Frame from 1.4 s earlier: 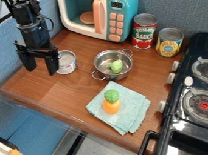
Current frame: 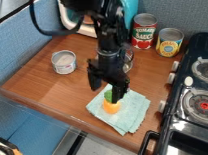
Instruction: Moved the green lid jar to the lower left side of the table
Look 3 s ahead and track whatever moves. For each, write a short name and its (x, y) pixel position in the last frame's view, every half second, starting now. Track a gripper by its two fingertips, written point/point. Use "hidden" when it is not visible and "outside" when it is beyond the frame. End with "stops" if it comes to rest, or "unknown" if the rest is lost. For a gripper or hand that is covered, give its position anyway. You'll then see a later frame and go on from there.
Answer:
orange toy pineapple with green top: (111, 102) (108, 100) (104, 98) (70, 81) (32, 83) (30, 83) (28, 83)
light blue folded cloth: (119, 108) (116, 107) (114, 105) (112, 105) stops
black robot gripper: (95, 90)/(116, 102) (94, 93)/(112, 103) (94, 96)/(108, 103) (59, 80)/(74, 85) (21, 84)/(36, 86) (16, 79)/(35, 81) (12, 75)/(33, 77)

